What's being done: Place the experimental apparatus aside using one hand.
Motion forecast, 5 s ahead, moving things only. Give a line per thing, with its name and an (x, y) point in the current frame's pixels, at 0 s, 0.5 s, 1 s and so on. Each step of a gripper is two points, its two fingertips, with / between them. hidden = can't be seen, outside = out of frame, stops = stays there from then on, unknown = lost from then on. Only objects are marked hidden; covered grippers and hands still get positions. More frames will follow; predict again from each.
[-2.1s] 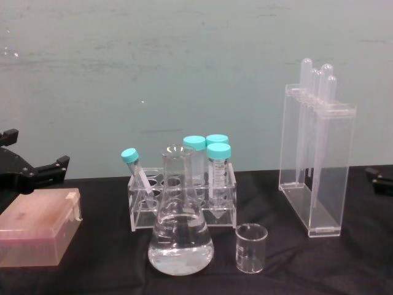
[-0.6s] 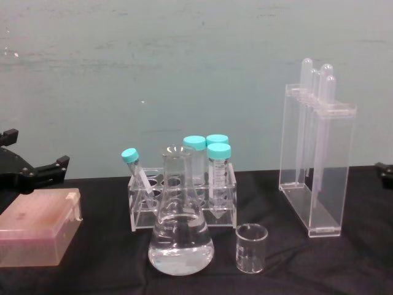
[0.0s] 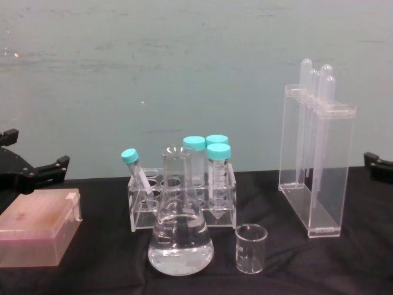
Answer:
robot's right gripper: (370, 160)/outside (337, 154)/(390, 133) (309, 136)/(364, 116) (314, 116)/(372, 100) (313, 108)/(370, 96) (307, 107)/(363, 98) (302, 108)/(357, 99) (299, 106)/(353, 98) (296, 107)/(349, 99) (295, 107)/(347, 99) (291, 107)/(343, 99)

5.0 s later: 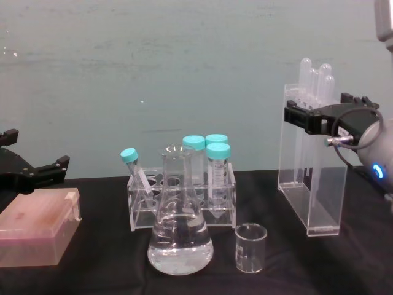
clear acrylic pipette rack with droppers: (314, 153) (313, 152) (313, 152) (313, 152) (312, 152) (310, 152) (309, 152) (311, 152) (315, 151) (319, 148) (328, 144)
robot's right gripper: (291, 107)/(343, 99) (289, 106)/(340, 98) (289, 106)/(341, 98) (289, 106)/(341, 98) (290, 106)/(340, 98) (299, 104)/(330, 99) (299, 104)/(330, 99) (302, 104)/(334, 99) (305, 100)/(337, 95) (309, 96)/(341, 91) (317, 92)/(349, 87)

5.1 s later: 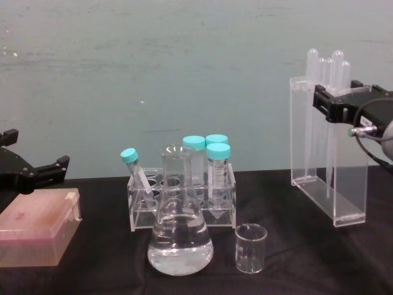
clear acrylic pipette rack with droppers: (330, 143) (345, 141) (362, 138) (378, 136) (387, 135) (390, 134) (391, 133) (392, 135) (392, 138) stops
robot's right gripper: (320, 91)/(352, 86) (335, 89)/(367, 84) (355, 85)/(387, 81) (376, 84)/outside outside outside outside outside outside outside outside

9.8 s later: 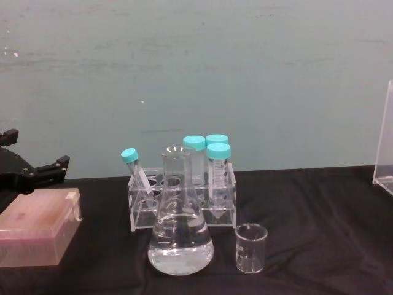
robot's right gripper: outside (358, 73)/outside (300, 103)/(339, 82) (276, 136)/(308, 115) (260, 169)/(287, 142) (249, 196)/(271, 164) (239, 214)/(258, 180) (233, 226)/(251, 191) (233, 237)/(251, 202) (229, 244)/(246, 208) (227, 251)/(244, 215)

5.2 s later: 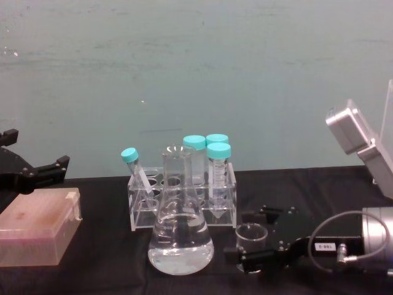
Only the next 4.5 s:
small glass beaker: (251, 248) (251, 248) (251, 248) (251, 248) (251, 245) (255, 233) (261, 216) (278, 186) (300, 161) (317, 161)
robot's right gripper: (227, 253)/(244, 216) (226, 254)/(244, 218) (227, 254)/(244, 218) (227, 253)/(244, 218) (230, 245)/(239, 225) (230, 243)/(239, 226) (237, 223)/(247, 207) (256, 185)/(269, 173) (282, 152)/(298, 144) (301, 155)/(319, 149)

